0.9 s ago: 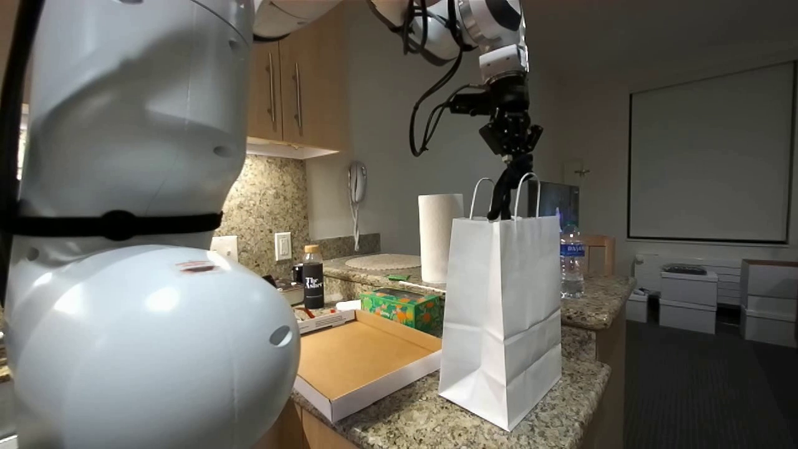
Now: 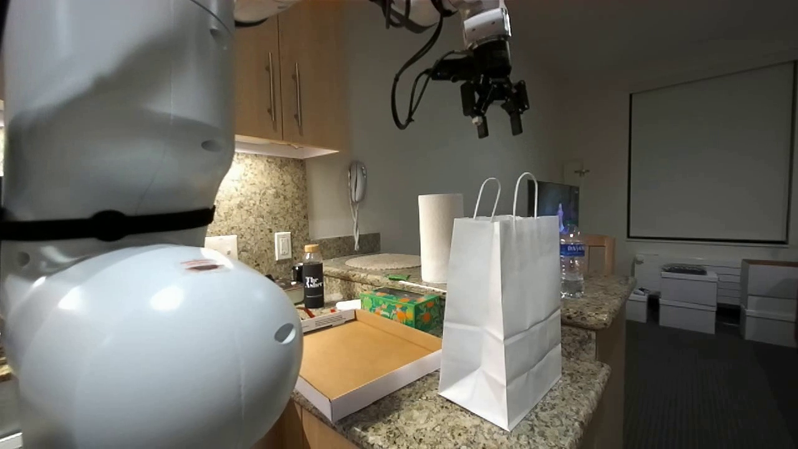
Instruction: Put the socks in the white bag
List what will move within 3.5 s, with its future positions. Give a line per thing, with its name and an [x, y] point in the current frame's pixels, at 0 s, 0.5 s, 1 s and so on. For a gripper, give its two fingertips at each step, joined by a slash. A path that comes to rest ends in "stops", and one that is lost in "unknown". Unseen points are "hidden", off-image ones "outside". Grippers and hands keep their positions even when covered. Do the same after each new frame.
gripper: [485, 137]/[517, 134] [424, 103]/[447, 103] [401, 112]/[414, 116] [404, 112]/[413, 116] [416, 95]/[409, 103] [373, 86]/[355, 98] [338, 103]/[309, 118] [338, 105]/[307, 120]

